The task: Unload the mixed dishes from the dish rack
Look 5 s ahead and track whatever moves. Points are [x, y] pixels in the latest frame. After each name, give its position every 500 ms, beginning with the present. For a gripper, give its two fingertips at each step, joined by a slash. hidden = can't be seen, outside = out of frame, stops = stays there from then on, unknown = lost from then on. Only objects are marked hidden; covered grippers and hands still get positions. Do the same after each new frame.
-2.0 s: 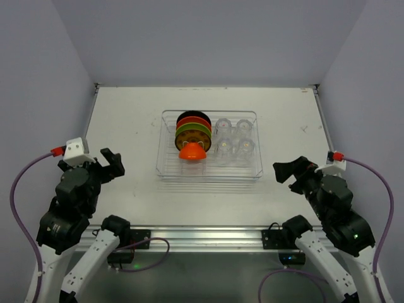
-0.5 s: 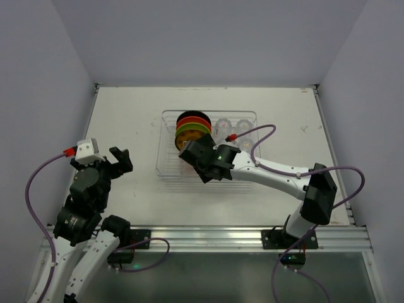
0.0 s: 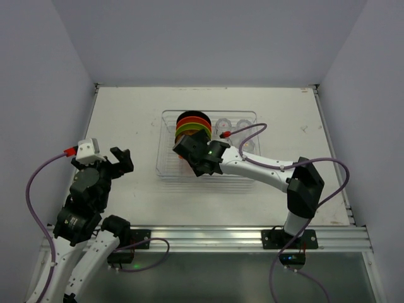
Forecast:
orange bowl: [193, 151] hidden hidden hidden hidden [190, 148] [192, 145] [194, 144] [194, 135] [193, 124] [190, 132]
robot's left gripper: [104, 156]/[128, 150] [105, 156]/[129, 150] [106, 156]/[130, 151] [107, 156]/[131, 151] [107, 155]/[131, 151] [108, 155]/[132, 151] [108, 155]/[132, 151] [108, 155]/[132, 151] [108, 155]/[132, 151] [108, 155]/[132, 151] [106, 123]/[132, 121]
robot's right gripper: [184, 143]/[195, 162] [180, 142]/[190, 161] [183, 140]/[192, 159] [183, 136]/[189, 154] [182, 133]/[185, 150] [186, 133]/[187, 148] [185, 135]/[186, 144] [187, 141]/[188, 143] [188, 131]/[188, 132] [183, 128]/[184, 128] [175, 146]/[177, 145]

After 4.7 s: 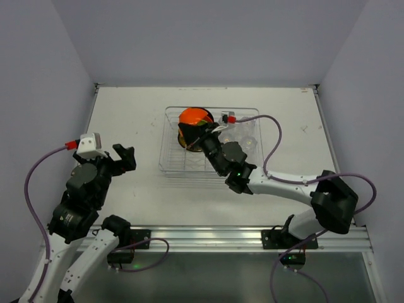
orange bowl: [193, 120] [187, 140] [181, 161] [174, 161] [160, 140] [133, 101] [134, 112] [134, 121] stops
robot's left gripper: [108, 152]/[133, 147] [136, 111]/[160, 113] [159, 146]/[179, 152] [165, 155]/[166, 155] [153, 131]/[154, 131] [125, 103]/[126, 102] [124, 117]/[125, 117] [121, 128]/[134, 116] [99, 126]/[115, 111] [107, 127]/[129, 117] [110, 135]/[132, 129]
robot's right gripper: [180, 124]/[181, 124] [183, 177]/[183, 175] [188, 183]/[188, 182] [180, 174]/[180, 173] [184, 167]/[187, 142] [219, 157]/[240, 141] [226, 168]/[247, 158] [216, 156]/[236, 141] [201, 131]/[207, 123] [199, 131]/[203, 123] [201, 130]/[202, 127]

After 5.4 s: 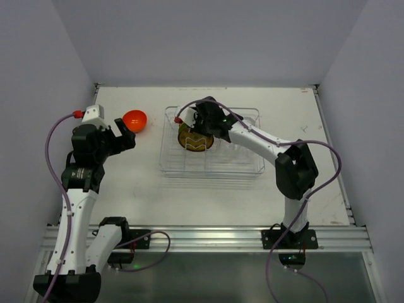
yellow patterned plate: [196, 139] [198, 136] [200, 132] [198, 132] [159, 131] [120, 138] [129, 158] stops
robot's left gripper: [112, 140]/[134, 134] [118, 136]/[140, 134] [157, 118]/[170, 127] [184, 128]/[188, 132] [160, 117]/[160, 117] [114, 156]/[115, 156] [116, 171]/[123, 155] [101, 150]/[116, 135] [110, 144]/[132, 138] [102, 148]/[125, 140] [110, 153]/[133, 147]
robot's right gripper: [201, 128]/[201, 127] [206, 117]/[206, 117] [226, 118]/[226, 118] [218, 134]/[218, 134] [217, 137]/[235, 131] [234, 146]/[254, 142] [234, 150]/[254, 145] [231, 153]/[250, 147] [236, 149]/[257, 144] [245, 147]/[267, 145] [231, 145]/[251, 138]

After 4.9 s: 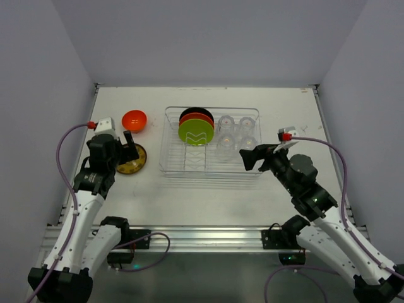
green plate: [196, 132] [196, 132] [196, 132] [196, 132] [196, 129] [197, 121] [196, 125] [194, 142] [201, 152] [196, 156] [189, 147]
robot's left gripper: [111, 152]/[134, 147] [110, 153]/[133, 147] [111, 153]/[134, 147] [112, 153]/[135, 147] [113, 153]/[136, 147] [114, 152]/[137, 147] [151, 135]/[167, 139] [172, 135]/[184, 145] [167, 141]/[180, 149] [176, 149]/[179, 151] [174, 142]/[174, 142]
robot's right gripper: [241, 150]/[261, 145] [200, 115]/[211, 104] [197, 123]/[205, 112] [196, 123]/[199, 117] [197, 121]/[197, 120] [202, 111]/[202, 110] [216, 118]/[217, 117] [208, 136]/[208, 136] [215, 148]/[215, 148] [211, 152]/[211, 152] [202, 148]/[209, 141]

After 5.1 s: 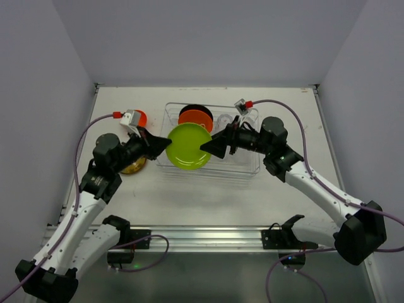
green plate: [189, 146] [116, 127] [124, 151] [127, 155] [129, 158] stops
orange plate: [196, 124] [196, 124] [196, 124] [196, 124] [196, 124] [196, 124] [196, 124] [196, 124] [197, 119] [201, 109] [207, 129]
robot's left gripper: [171, 140]/[171, 140] [102, 135]/[102, 135] [111, 159]/[111, 159] [109, 167]/[118, 153] [112, 156]/[127, 142] [106, 148]/[128, 140] [111, 150]/[133, 143] [112, 150]/[134, 143] [113, 151]/[135, 145] [119, 148]/[141, 145] [160, 137]/[172, 143]
robot's right gripper: [201, 147]/[209, 139] [218, 143]/[232, 136] [228, 155]/[244, 146] [227, 155]/[243, 146] [221, 143]/[238, 135] [203, 109]/[212, 100] [199, 114]/[202, 107] [200, 114]/[200, 113] [201, 112]/[202, 111] [210, 98]/[211, 98] [225, 130]/[226, 130]

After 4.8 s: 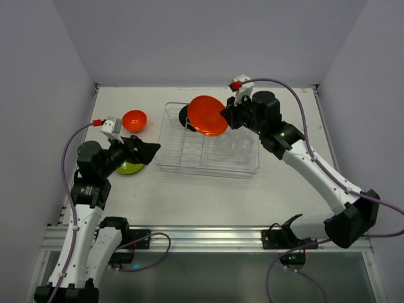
orange plate: [208, 116] [208, 148] [211, 154] [193, 147] [119, 123] [125, 151] [128, 157] stops
robot's left gripper: [142, 140]/[160, 144] [186, 146]/[196, 153] [201, 151]/[203, 153] [191, 146]/[191, 146] [107, 129]/[107, 129] [117, 156]/[117, 156] [117, 166]/[126, 154] [118, 165]/[132, 151] [114, 168]/[130, 154] [107, 149]/[127, 138] [103, 156]/[125, 147]
robot's right gripper: [222, 112]/[223, 112] [223, 148]/[223, 148] [227, 154]/[227, 154] [228, 156]/[241, 151] [240, 158]/[257, 153] [241, 159]/[258, 155] [240, 161]/[257, 156] [237, 162]/[254, 157] [236, 163]/[254, 157] [232, 164]/[250, 159] [211, 132]/[229, 126]

